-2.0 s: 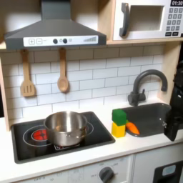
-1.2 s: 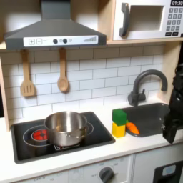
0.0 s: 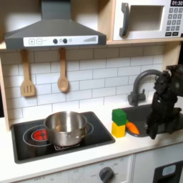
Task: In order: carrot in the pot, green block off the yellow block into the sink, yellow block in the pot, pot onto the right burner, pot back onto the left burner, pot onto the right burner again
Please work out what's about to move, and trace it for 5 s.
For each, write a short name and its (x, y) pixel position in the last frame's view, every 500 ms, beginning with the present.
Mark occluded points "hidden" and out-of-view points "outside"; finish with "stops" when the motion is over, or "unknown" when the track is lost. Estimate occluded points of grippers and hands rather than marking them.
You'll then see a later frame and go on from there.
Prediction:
gripper: (161, 133) (155, 122) (152, 116) (152, 116) (150, 116) (143, 117) (134, 114) (130, 118) (132, 119) (131, 122) (130, 121)

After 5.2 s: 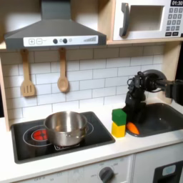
orange toy carrot: (131, 127) (131, 127) (131, 127) (131, 127) (131, 127) (132, 127) (133, 127) (133, 127) (133, 127) (131, 124) (130, 119)
gripper: (130, 120) (131, 120) (131, 123) (130, 124) (130, 124) (129, 126) (130, 130) (129, 129) (130, 130) (130, 126) (127, 119)

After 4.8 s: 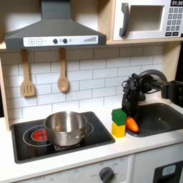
orange toy carrot: (130, 122) (130, 116) (131, 111) (125, 102) (119, 97) (109, 97) (101, 99) (100, 101) (97, 103) (92, 104) (85, 107)
gripper: (127, 122) (127, 117) (128, 111) (122, 102) (119, 98) (107, 96) (99, 99) (97, 100) (94, 103) (90, 105) (82, 106)

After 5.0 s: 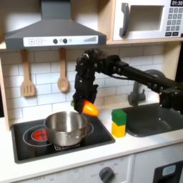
orange toy carrot: (85, 107) (80, 110) (74, 115) (71, 119) (66, 128) (64, 128) (67, 127) (66, 127) stops
gripper: (82, 106) (78, 109) (71, 114) (68, 119) (68, 121) (73, 115) (75, 99) (88, 101) (102, 103) (103, 100) (99, 99)

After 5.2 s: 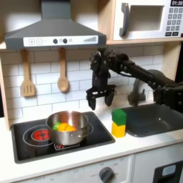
green block: (119, 117) (119, 117) (119, 117) (119, 117) (119, 117) (119, 117) (119, 117) (119, 117) (125, 118) (140, 121) (155, 123)
gripper: (99, 103) (111, 110) (114, 111) (104, 104) (91, 106) (96, 117) (103, 119) (102, 124) (108, 122) (119, 120) (122, 119)

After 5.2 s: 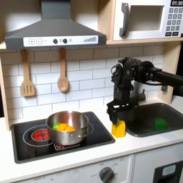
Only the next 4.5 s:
gripper: (121, 119) (118, 123) (117, 124) (119, 124) (118, 122) (120, 124) (121, 125) (119, 128) (117, 131) (116, 132)

